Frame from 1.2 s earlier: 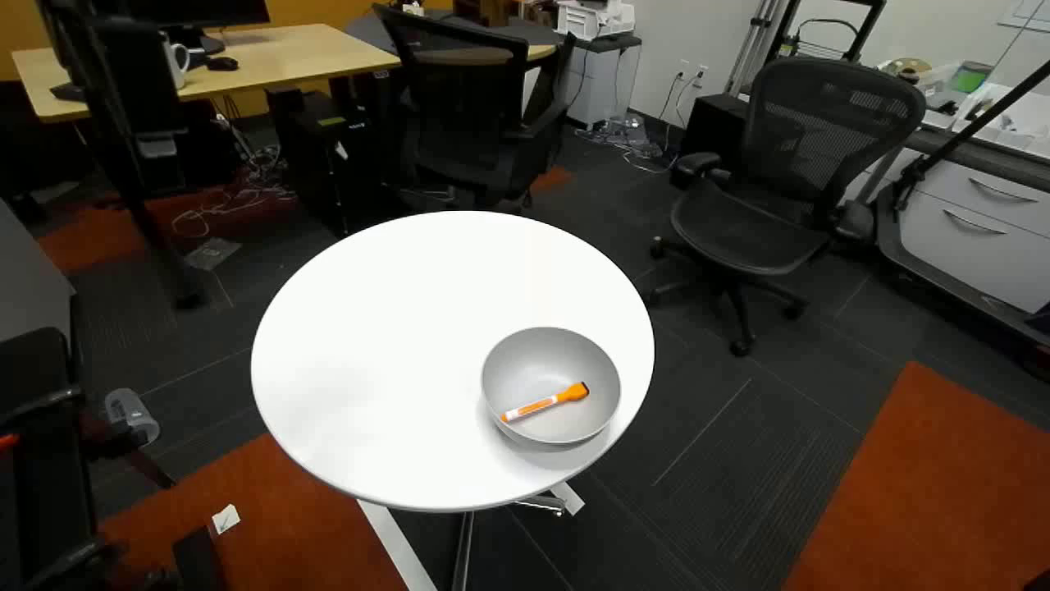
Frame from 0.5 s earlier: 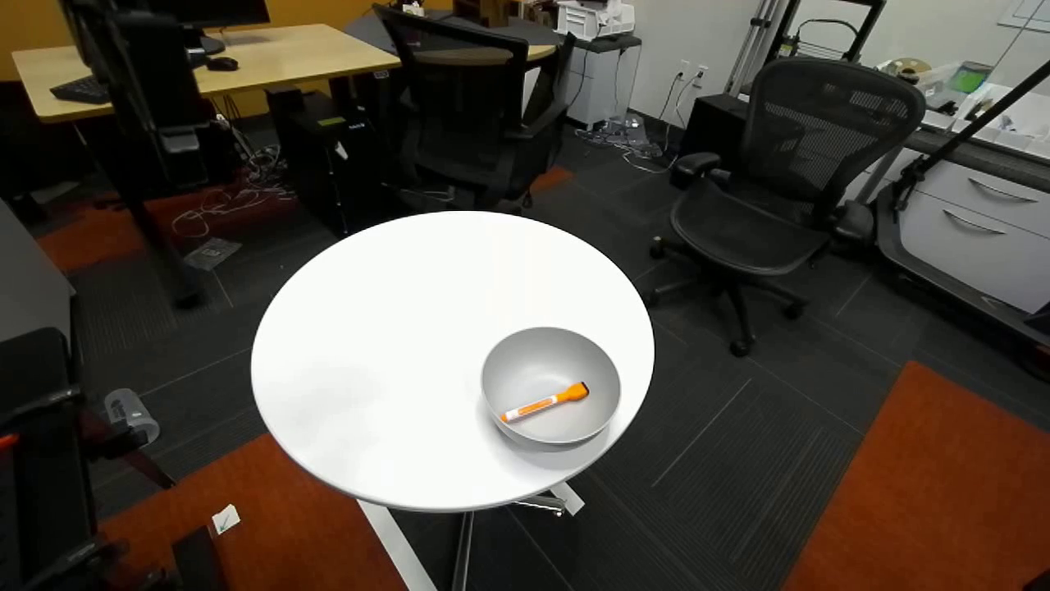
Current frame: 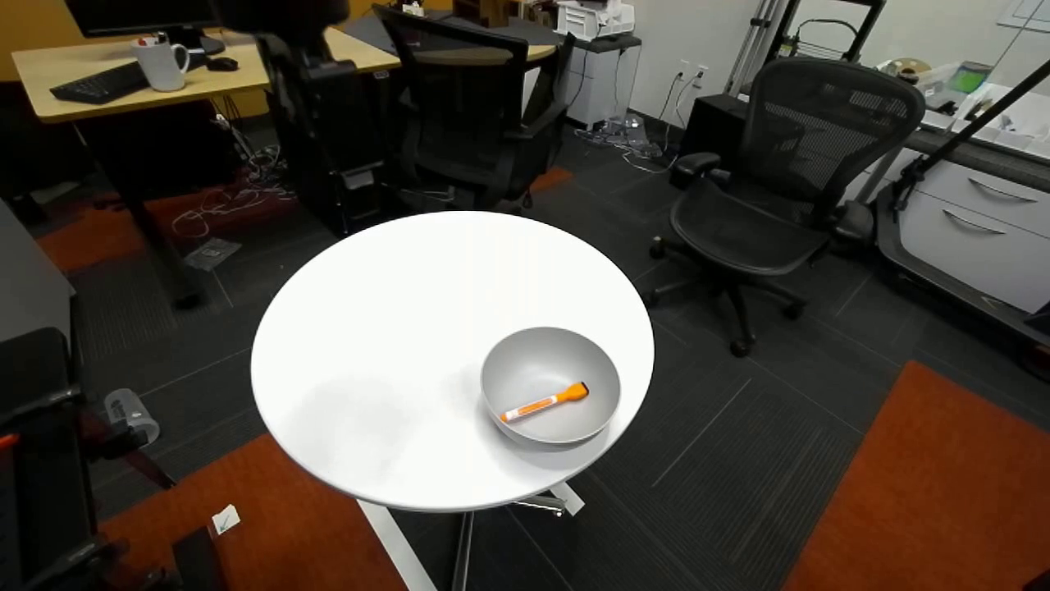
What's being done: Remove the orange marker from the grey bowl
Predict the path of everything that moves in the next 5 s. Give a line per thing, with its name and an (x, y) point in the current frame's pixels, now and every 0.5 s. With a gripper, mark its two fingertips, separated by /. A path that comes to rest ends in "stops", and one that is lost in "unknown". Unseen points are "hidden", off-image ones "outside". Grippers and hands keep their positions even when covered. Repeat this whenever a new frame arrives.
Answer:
orange marker: (545, 402) (545, 402) (545, 402) (545, 402) (545, 402) (545, 402) (545, 402) (545, 402) (545, 402) (543, 387) (541, 354)
gripper: (366, 207)/(325, 163) (478, 271)/(443, 226) (527, 332)/(494, 283) (540, 339)/(507, 290) (543, 354)/(511, 305) (563, 386)/(531, 336) (558, 400)/(529, 350) (548, 414)/(521, 364) (548, 422)/(528, 381) (543, 410)/(538, 399) (553, 393)/(550, 386)

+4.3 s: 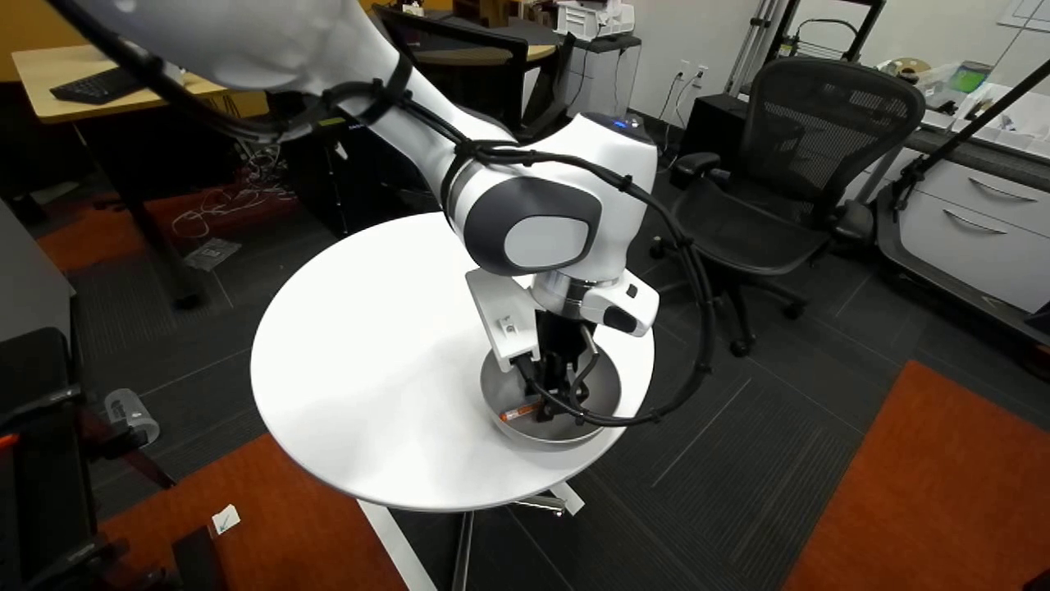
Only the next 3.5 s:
orange marker: (545, 402) (542, 369) (539, 336) (534, 303) (494, 267) (455, 236) (439, 274) (435, 307)
gripper: (545, 419)/(533, 394) (545, 406)/(542, 400) (550, 366)/(547, 360) (535, 311)/(532, 306) (501, 252)/(497, 248) (457, 242)/(453, 239) (440, 281)/(437, 277) (434, 299)/(430, 288)

